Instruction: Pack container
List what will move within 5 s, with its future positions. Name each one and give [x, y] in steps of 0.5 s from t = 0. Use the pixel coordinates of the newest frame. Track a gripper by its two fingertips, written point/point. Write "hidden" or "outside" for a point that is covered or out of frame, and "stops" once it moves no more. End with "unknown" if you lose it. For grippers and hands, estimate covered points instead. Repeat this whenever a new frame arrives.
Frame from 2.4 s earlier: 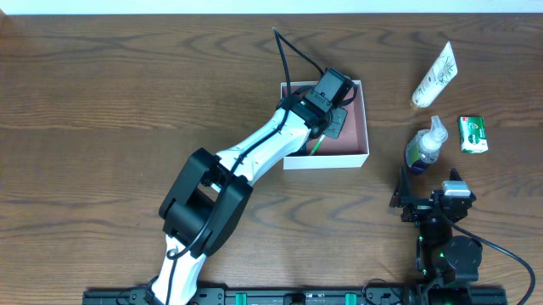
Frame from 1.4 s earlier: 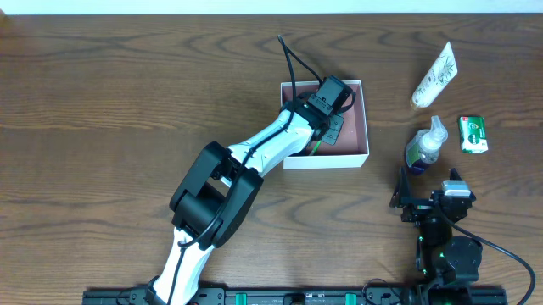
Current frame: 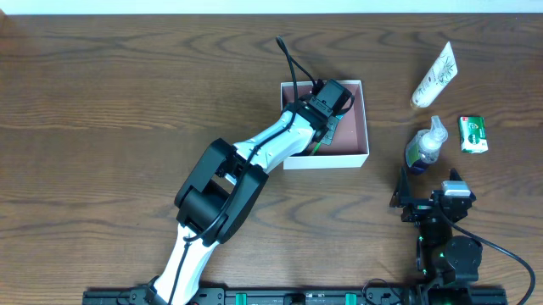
robot's left gripper: [316, 122]/[318, 123] [314, 121]/[317, 122] [313, 121]/[315, 121] [313, 120]/[314, 121] [313, 120]/[315, 121] [312, 122]/[313, 122] [312, 122]/[313, 123] [317, 96]/[322, 97] [264, 87]/[306, 96] [161, 115]/[214, 113] [113, 173]/[169, 161]

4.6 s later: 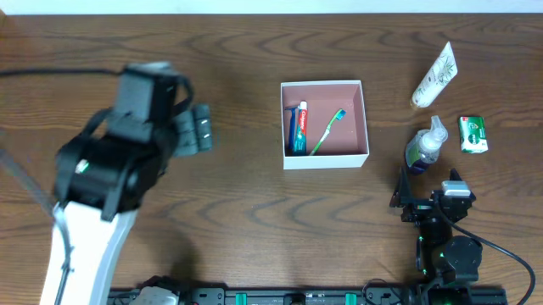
robot's left gripper: [146, 123]/[200, 118] [106, 183]/[163, 172] [114, 204]/[167, 191] [118, 207]/[170, 194] stops
robot's right gripper: [403, 169]/[450, 170] [403, 169]/[450, 170] [403, 169]/[450, 170] [406, 162]/[453, 162] [410, 167]/[471, 153] [440, 136]/[508, 124] [438, 121]/[490, 109] [422, 124]/[468, 116] [426, 127]/[472, 122] [423, 122]/[468, 118] [419, 132]/[454, 129]

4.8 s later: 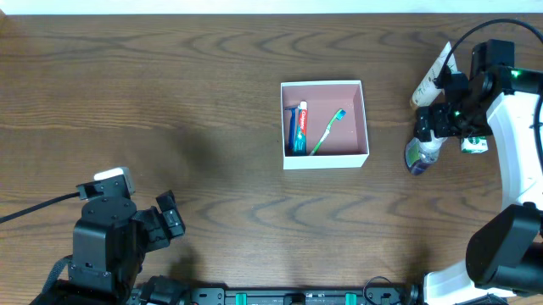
clear pump bottle with blue liquid: [425, 147] [425, 147] [425, 147] [425, 147] [425, 147] [427, 147] [417, 140] [392, 126] [367, 112] [353, 104] [352, 100]
robot's right gripper: [416, 133]/[457, 129] [426, 132]/[447, 130] [425, 132]/[447, 130] [422, 132]/[443, 131] [424, 133]/[439, 131] [425, 133]/[438, 132] [435, 119]/[448, 119] [400, 89]/[413, 86] [361, 77]/[374, 73] [353, 81]/[366, 80] [351, 76]/[363, 75]

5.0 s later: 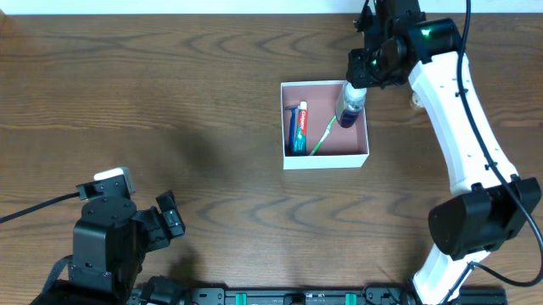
robot's right gripper: [351, 76]/[363, 75] [352, 72]/[365, 71] [348, 78]/[360, 77] [347, 76]/[359, 75] [347, 75]/[359, 74] [345, 74]/[359, 73] [347, 75]/[362, 74] [347, 77]/[364, 75] [347, 76]/[361, 75] [340, 78]/[353, 76] [339, 81]/[351, 77]

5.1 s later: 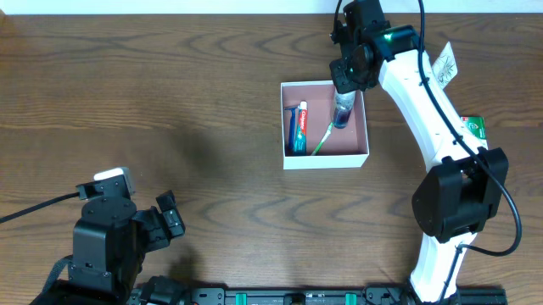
clear pump bottle with blue liquid: [344, 103] [344, 103] [342, 103] [341, 104] [340, 105] [341, 105] [342, 106] [349, 111] [353, 114] stops
robot's right gripper: [340, 82]/[352, 78] [341, 82]/[352, 78] [339, 81]/[349, 78] [338, 81]/[348, 77] [337, 85]/[347, 82] [337, 85]/[348, 81] [339, 86]/[356, 80] [342, 85]/[361, 80] [343, 86]/[362, 81] [363, 89]/[385, 85] [359, 94]/[379, 91]

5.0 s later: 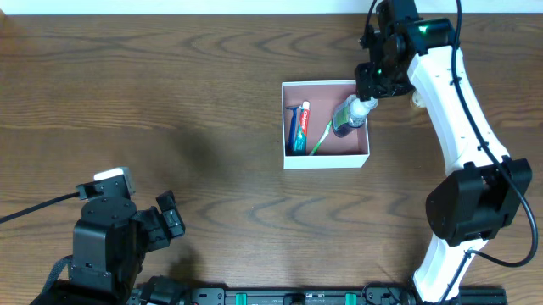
clear pump bottle with blue liquid: [353, 114] [351, 114] [352, 111] [353, 108] [350, 99] [350, 98] [349, 99] [348, 106] [346, 105] [326, 108] [327, 108]
green toothbrush: [326, 133] [326, 133] [325, 133] [325, 132] [325, 132] [325, 132] [325, 132] [325, 132] [325, 133] [308, 133] [308, 133]
robot's right gripper: [359, 94]/[379, 91] [355, 104]/[375, 101] [358, 101]/[370, 99] [357, 85]/[368, 83] [353, 77]/[365, 74] [351, 74]/[362, 70] [348, 75]/[360, 70] [347, 85]/[358, 80] [346, 85]/[357, 81] [324, 91]/[334, 85] [326, 90]/[336, 85]

